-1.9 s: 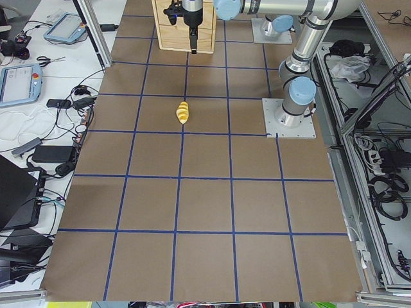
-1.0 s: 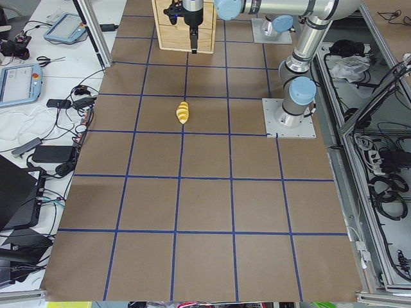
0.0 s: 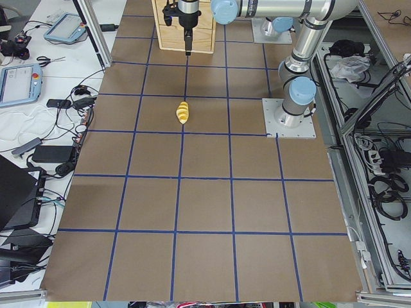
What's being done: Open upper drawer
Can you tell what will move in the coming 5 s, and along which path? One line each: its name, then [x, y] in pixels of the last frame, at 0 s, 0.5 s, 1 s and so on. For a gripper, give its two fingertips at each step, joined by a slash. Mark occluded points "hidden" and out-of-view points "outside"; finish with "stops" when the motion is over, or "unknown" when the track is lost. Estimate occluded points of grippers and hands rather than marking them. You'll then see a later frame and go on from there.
black gripper: [188, 56]/[188, 52] [186, 54]/[187, 50] [183, 46]/[185, 42] [179, 37]/[183, 34] [182, 34]/[186, 31] [184, 31]/[188, 28] stops

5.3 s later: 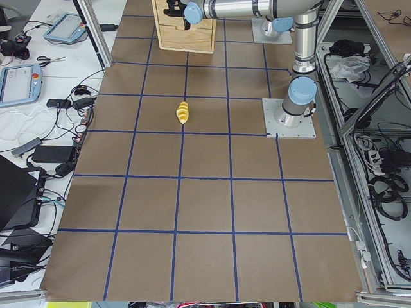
black gripper: [186, 30]/[189, 28] [185, 31]/[188, 30] [184, 33]/[187, 31] [183, 33]/[186, 31] [182, 32]/[186, 30] [181, 33]/[185, 31] [180, 34]/[184, 31] [178, 35]/[182, 32] [176, 36]/[180, 34] [174, 38]/[178, 36] [173, 40]/[177, 38]

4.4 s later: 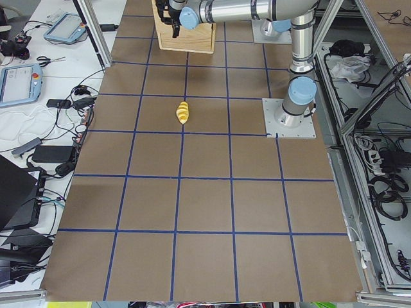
black gripper: [174, 38]/[178, 36] [173, 40]/[177, 37] [173, 41]/[176, 39] [172, 43]/[175, 40] [171, 45]/[174, 42] [170, 46]/[173, 44] [170, 46]/[173, 43] [170, 46]/[173, 43] [170, 47]/[172, 45] [169, 49]/[171, 46] [170, 52]/[173, 49]

